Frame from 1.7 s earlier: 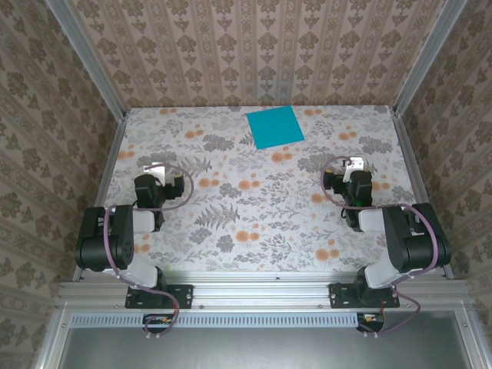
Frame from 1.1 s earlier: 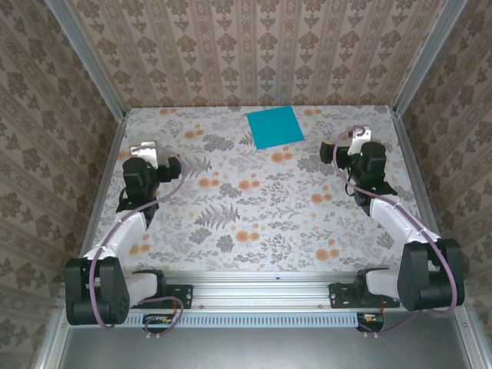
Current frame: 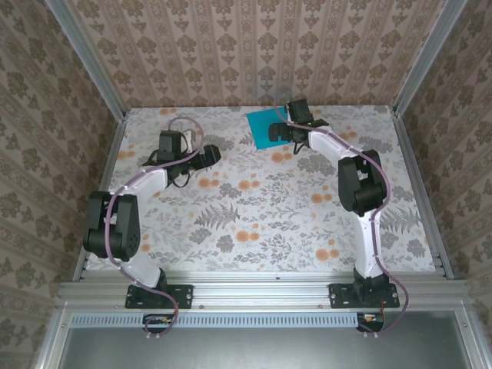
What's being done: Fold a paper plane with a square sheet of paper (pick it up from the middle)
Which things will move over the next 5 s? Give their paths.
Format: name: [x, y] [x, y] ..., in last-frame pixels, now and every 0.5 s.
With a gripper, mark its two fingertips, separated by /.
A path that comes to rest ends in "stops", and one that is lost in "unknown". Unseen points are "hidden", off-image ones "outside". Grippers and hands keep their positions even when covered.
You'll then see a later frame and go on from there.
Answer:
teal square paper sheet: [274, 127] [274, 127] [274, 127] [275, 129] [276, 143] [277, 170] [273, 192] [271, 201] stops
robot's left gripper: [197, 161]/[217, 154] [203, 165]/[222, 158] [203, 165]/[222, 158] [203, 167]/[222, 160] [203, 168]/[222, 162] [204, 175]/[224, 170] [201, 190]/[221, 186] [200, 194]/[220, 190] [200, 197]/[220, 194] stops
robot's right gripper: [274, 133]/[298, 133] [270, 132]/[292, 131] [270, 138]/[292, 137] [271, 143]/[293, 140] [274, 157]/[296, 152] [274, 189]/[298, 184] [266, 216]/[292, 214] [265, 210]/[293, 209] [262, 208]/[288, 205] [260, 204]/[286, 201] [260, 203]/[283, 201]

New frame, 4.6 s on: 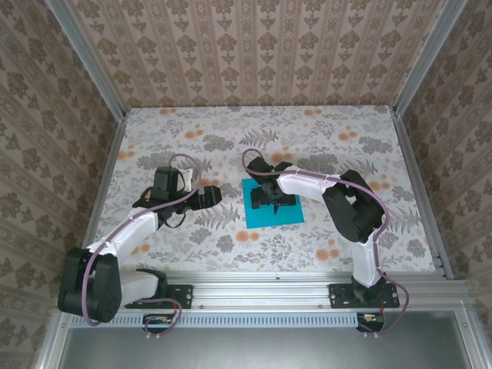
teal square paper sheet: [271, 201] [270, 199] [270, 198] [269, 199] [268, 198] [268, 198] [266, 198] [258, 199] [246, 201] [247, 203] [251, 204]
robot's left gripper: [200, 199]/[220, 195] [201, 200]/[220, 196] [201, 201]/[220, 197] [201, 201]/[220, 197] [201, 202]/[220, 198] [201, 202]/[220, 198] [201, 202]/[221, 198] [197, 199]/[218, 195] [198, 195]/[217, 191] [216, 202]/[229, 199] [236, 210]/[240, 209]
robot's right gripper: [260, 204]/[285, 202] [260, 203]/[282, 201] [259, 201]/[281, 200] [257, 195]/[282, 193] [259, 195]/[282, 193] [261, 194]/[279, 193] [263, 194]/[273, 193] [245, 187]/[251, 188] [240, 190]/[244, 192] [251, 196]/[256, 200] [255, 198]/[261, 202]

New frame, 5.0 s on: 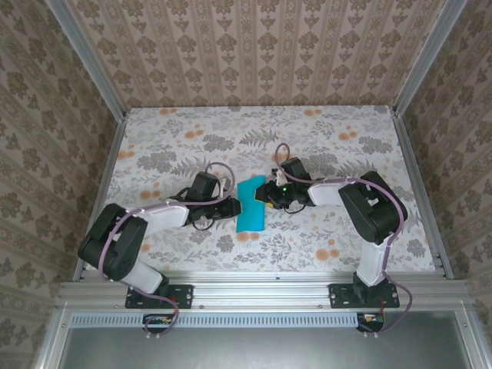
teal square paper sheet: [251, 204] [252, 206] [253, 206] [256, 205] [258, 206] stops
robot's left gripper: [236, 210]/[240, 209] [245, 211]/[246, 211] [246, 211]/[247, 211] [250, 208]/[251, 208] [253, 204]/[255, 204] [248, 201]/[251, 201] stops
robot's right gripper: [255, 198]/[261, 202] [255, 199]/[263, 203] [261, 199]/[274, 203] [261, 200]/[274, 201] [265, 201]/[276, 202] [268, 202]/[278, 203] stops

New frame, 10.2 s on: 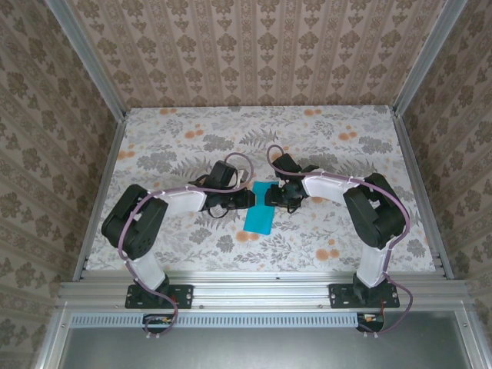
robot's right gripper: [269, 203]/[281, 205] [269, 203]/[281, 205] [269, 203]/[281, 205] [275, 200]/[286, 202] [263, 199]/[267, 200] [270, 203]/[273, 204] [271, 204]/[275, 206] [268, 210]/[272, 211] [267, 204]/[271, 205] [264, 214]/[268, 215] [270, 221]/[272, 222]

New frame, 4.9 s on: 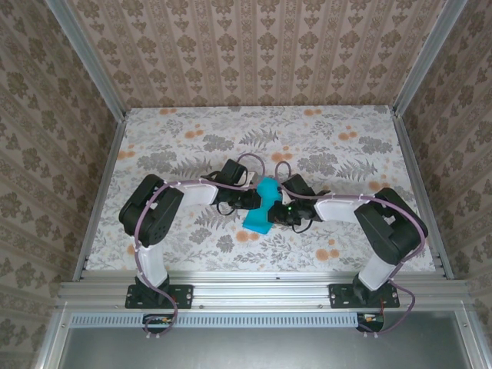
robot's right gripper: [268, 220]/[271, 220] [260, 219]/[262, 219] [263, 230]/[265, 230] [264, 231]/[266, 232] [261, 230]/[263, 230] [271, 222]/[273, 223] [268, 201]/[270, 202] [275, 199]/[277, 200] [270, 190]/[271, 191] [271, 192]/[273, 193] [280, 186]/[281, 187]

